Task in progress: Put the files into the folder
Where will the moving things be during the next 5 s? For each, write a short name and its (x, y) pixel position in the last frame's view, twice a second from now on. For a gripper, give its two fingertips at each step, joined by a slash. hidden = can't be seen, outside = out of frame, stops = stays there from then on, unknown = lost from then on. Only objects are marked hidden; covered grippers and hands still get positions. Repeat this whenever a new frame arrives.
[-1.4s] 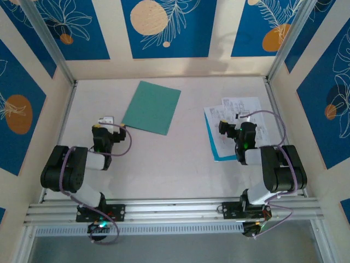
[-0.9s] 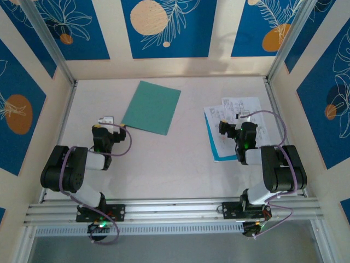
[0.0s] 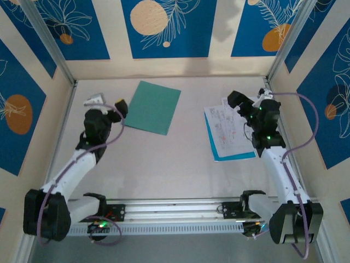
green folder: (151, 107) (151, 107) (151, 107) (156, 114) (162, 124) (169, 135) (171, 140) stops
robot's left gripper: (103, 106)/(121, 101) (124, 110)/(137, 109) (138, 109)/(148, 110) (145, 123)/(153, 124) (157, 147)/(165, 147) (164, 154)/(173, 153) (164, 154)/(173, 153) (164, 154)/(173, 153) (159, 162)/(172, 160) (164, 180)/(173, 170) (167, 172)/(170, 165)
robot's right gripper: (232, 94)/(246, 102) (187, 121)/(198, 125) (181, 124)/(188, 127) (186, 129)/(192, 132) (191, 136)/(198, 140) (188, 143)/(197, 147) stops

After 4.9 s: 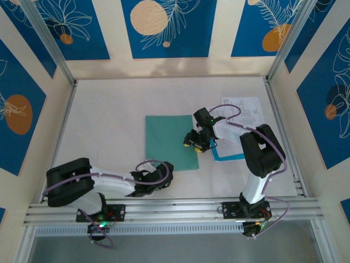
green folder: (171, 142) (171, 141) (171, 140) (172, 138) (173, 138) (172, 138) (172, 138) (171, 137) (170, 138) (169, 140) (162, 140)
robot's left gripper: (167, 173)/(171, 166) (166, 169)/(168, 163) (168, 165)/(170, 161) (173, 159)/(173, 159) (175, 156)/(175, 156) (170, 163)/(172, 155) (163, 151)/(181, 158) (172, 146)/(183, 157) (179, 145)/(179, 145) (166, 141)/(166, 141) (151, 140)/(151, 140)
robot's right gripper: (186, 145)/(195, 149) (186, 145)/(195, 149) (186, 145)/(195, 149) (186, 144)/(195, 149) (186, 143)/(193, 147) (187, 140)/(188, 140) (184, 135)/(184, 136) (183, 135)/(184, 135) (180, 129)/(189, 137) (197, 144)/(201, 148) (179, 149)/(180, 149)

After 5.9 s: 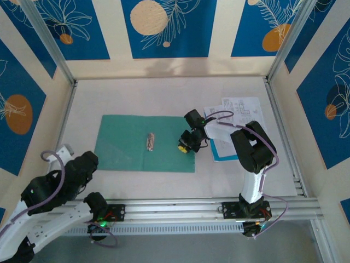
green folder: (145, 143) (145, 143) (145, 143) (148, 143) (154, 143) (158, 143) stops
robot's left gripper: (86, 160)/(92, 154) (141, 143)/(146, 141) (171, 148)/(175, 148) (183, 148)/(186, 148) (189, 146)/(191, 146) (194, 143)/(196, 143) (193, 141)/(199, 141) (155, 137)/(163, 136) stops
robot's right gripper: (181, 148)/(182, 149) (205, 130)/(210, 133) (228, 144)/(232, 149) (233, 151)/(237, 158) (232, 152)/(235, 159) (226, 150)/(230, 157) (221, 150)/(227, 156) (216, 150)/(223, 155) (206, 138)/(208, 139) (203, 138)/(203, 138) (204, 136)/(206, 138)

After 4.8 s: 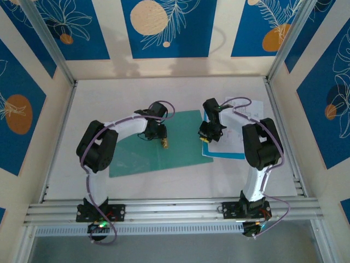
white sheet with diagrams: (244, 124) (243, 124) (234, 124) (215, 124) (210, 125) stops
white sheet with red marks: (228, 128) (227, 128) (217, 128) (199, 130) (195, 133) stops
blue booklet: (224, 133) (222, 133) (212, 133) (195, 136) (191, 139) stops
robot's left gripper: (156, 137)/(163, 136) (157, 137)/(164, 136) (159, 137)/(165, 136) (162, 135)/(167, 134) (161, 136)/(166, 135) (161, 130)/(167, 128) (185, 135)/(192, 134) (188, 137)/(196, 136) (188, 139)/(195, 137) (190, 138)/(196, 137) (194, 135)/(194, 135)
robot's right gripper: (203, 139)/(205, 140) (205, 139)/(206, 140) (193, 140)/(194, 140) (177, 146)/(177, 146) (172, 149)/(173, 149) (169, 144)/(173, 146) (216, 131)/(219, 135) (222, 135)/(225, 138) stops

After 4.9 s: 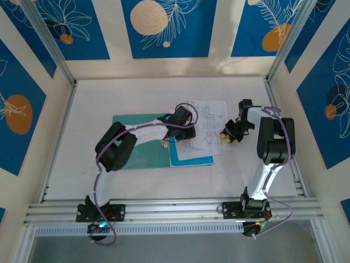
white sheet with diagrams: (210, 125) (197, 126) (173, 132) (154, 138) (150, 140) (149, 140) (149, 140) (148, 140) (148, 139) (155, 131) (161, 126)
robot's left gripper: (193, 135)/(194, 135) (183, 135)/(183, 135) (147, 144)/(147, 144) (136, 147)/(136, 147) (132, 149)/(132, 149) (132, 149)/(132, 149) (132, 149)/(132, 149) (132, 150)/(132, 150) (132, 150)/(132, 150) (130, 150)/(134, 150) (110, 158)/(114, 156)
robot's right gripper: (222, 137)/(224, 140) (218, 123)/(226, 131) (192, 133)/(201, 138) (170, 132)/(179, 136) (163, 132)/(172, 136) (161, 131)/(170, 135) (160, 133)/(168, 136) (156, 133)/(161, 136) (155, 141)/(158, 142) (162, 143)/(162, 143) (171, 128)/(171, 128)

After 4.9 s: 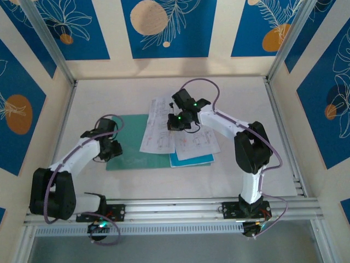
white sheet with diagrams: (161, 125) (161, 128) (162, 131) (158, 133) (152, 134) (144, 135) (138, 137) (133, 139) stops
robot's left gripper: (112, 156)/(118, 153) (108, 163)/(109, 162) (108, 162)/(108, 162) (108, 163)/(108, 163) stops
robot's right gripper: (169, 129)/(170, 129) (174, 130)/(174, 130) (169, 136)/(170, 136) (166, 138)/(167, 138) (163, 139)/(164, 139) (155, 139)/(155, 139) (149, 140)/(150, 140) (146, 144)/(146, 144) (144, 143)/(144, 143) stops

